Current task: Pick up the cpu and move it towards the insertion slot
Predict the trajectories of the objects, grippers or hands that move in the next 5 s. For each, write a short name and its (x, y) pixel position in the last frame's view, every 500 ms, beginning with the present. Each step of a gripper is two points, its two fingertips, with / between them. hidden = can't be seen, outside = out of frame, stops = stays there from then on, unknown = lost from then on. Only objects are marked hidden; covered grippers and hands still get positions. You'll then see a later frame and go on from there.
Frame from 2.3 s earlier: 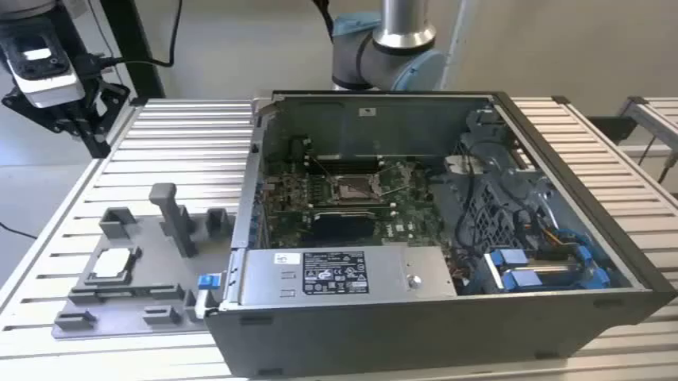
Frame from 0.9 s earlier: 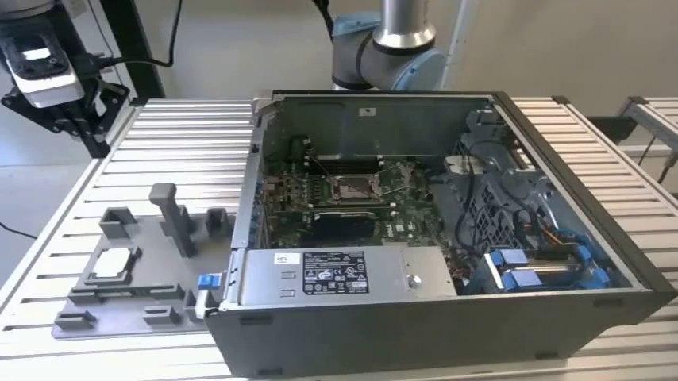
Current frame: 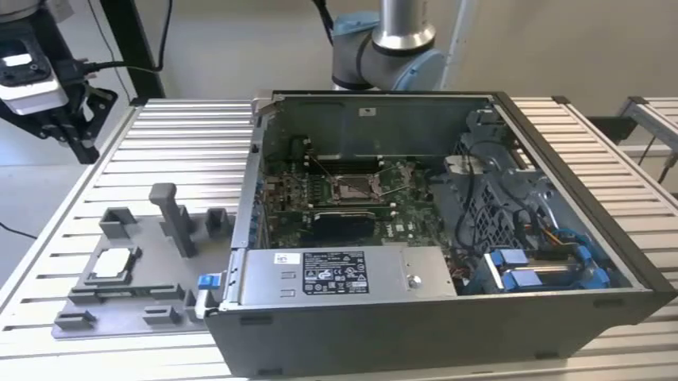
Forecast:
black two-finger gripper: (86, 161)/(93, 159) (79, 168)/(87, 166) (75, 173)/(82, 171) (74, 173)/(82, 171) (73, 173)/(82, 171) (68, 173)/(85, 171) (63, 173)/(89, 170) (57, 172)/(93, 170) (51, 171)/(97, 169) (53, 177)/(99, 175) (56, 182)/(101, 180)

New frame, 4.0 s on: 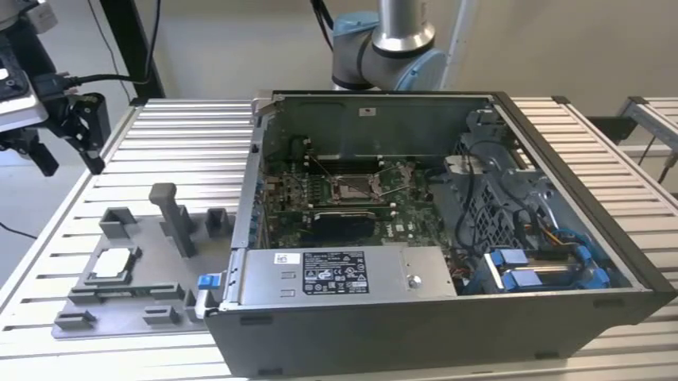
black two-finger gripper: (51, 171)/(97, 169) (53, 177)/(99, 175) (56, 182)/(101, 180) (58, 187)/(103, 185) (61, 192)/(105, 190) (64, 197)/(108, 195) (66, 203)/(110, 200) (69, 208)/(112, 206) (71, 215)/(113, 213) (70, 225)/(112, 223) (70, 233)/(112, 231)

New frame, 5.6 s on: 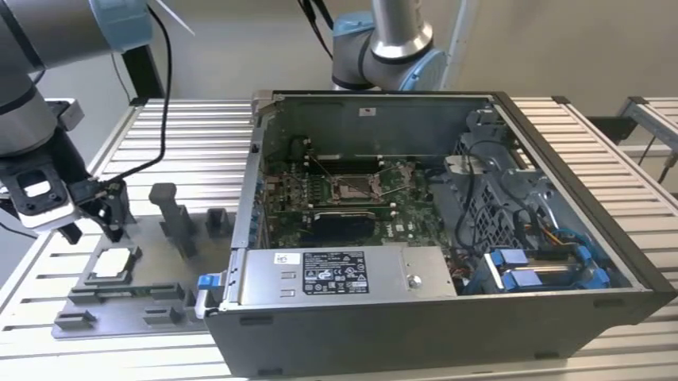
black two-finger gripper: (74, 240)/(115, 238) (77, 244)/(118, 242) (79, 248)/(120, 246) (82, 252)/(122, 250) (84, 255)/(124, 253) (87, 259)/(127, 257) (90, 264)/(129, 261) stops

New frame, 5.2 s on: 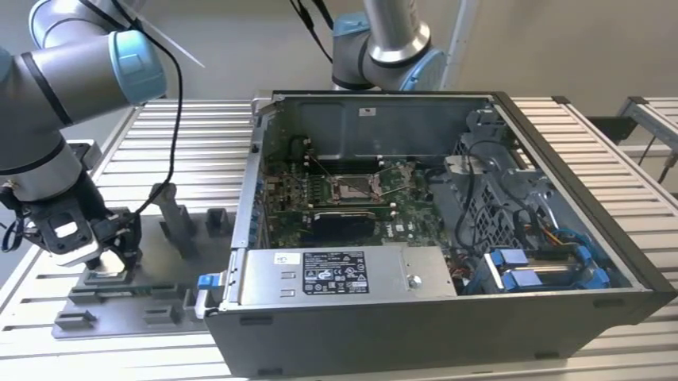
square silver CPU: (111, 262) (106, 255) (100, 248) (94, 241) (86, 230) (77, 220) (68, 209) (60, 198) (50, 186) (41, 173) (33, 162)
black two-finger gripper: (94, 266)/(129, 264) (89, 259)/(125, 257) (83, 252)/(120, 250) (77, 246)/(115, 243) (68, 234)/(108, 232) (60, 223)/(101, 221) (51, 212)/(94, 209) (42, 200)/(87, 198) (32, 187)/(78, 185) (20, 173)/(70, 172) (12, 162)/(63, 161)

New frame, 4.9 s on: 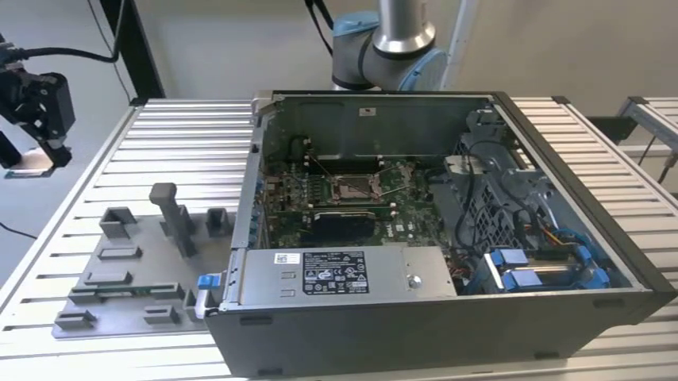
square silver CPU: (33, 162) (34, 161) (48, 160) (64, 159) (80, 159) (103, 158) (123, 157) (141, 156) (158, 156) (177, 155) (196, 155)
black two-finger gripper: (12, 162)/(63, 161) (13, 161)/(64, 160) (28, 161)/(77, 159) (44, 160)/(92, 159) (60, 160)/(108, 159) (83, 159)/(130, 158) (103, 159)/(149, 157) (121, 159)/(166, 157) (137, 158)/(183, 157) (156, 158)/(201, 156) (175, 157)/(220, 156)

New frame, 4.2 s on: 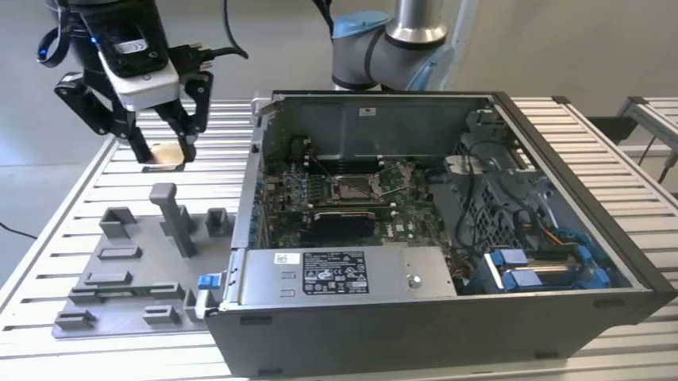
square silver CPU: (165, 156) (185, 155) (204, 155) (223, 155) (243, 154) (263, 154) (282, 153) (302, 153) (322, 152) (341, 151) (360, 151)
black two-finger gripper: (144, 158)/(190, 157) (163, 157)/(209, 156) (183, 157)/(228, 156) (202, 157)/(247, 156) (221, 156)/(266, 155) (241, 156)/(285, 155) (260, 156)/(305, 155) (280, 156)/(324, 155) (300, 155)/(344, 154) (320, 155)/(363, 154) (339, 154)/(381, 153)

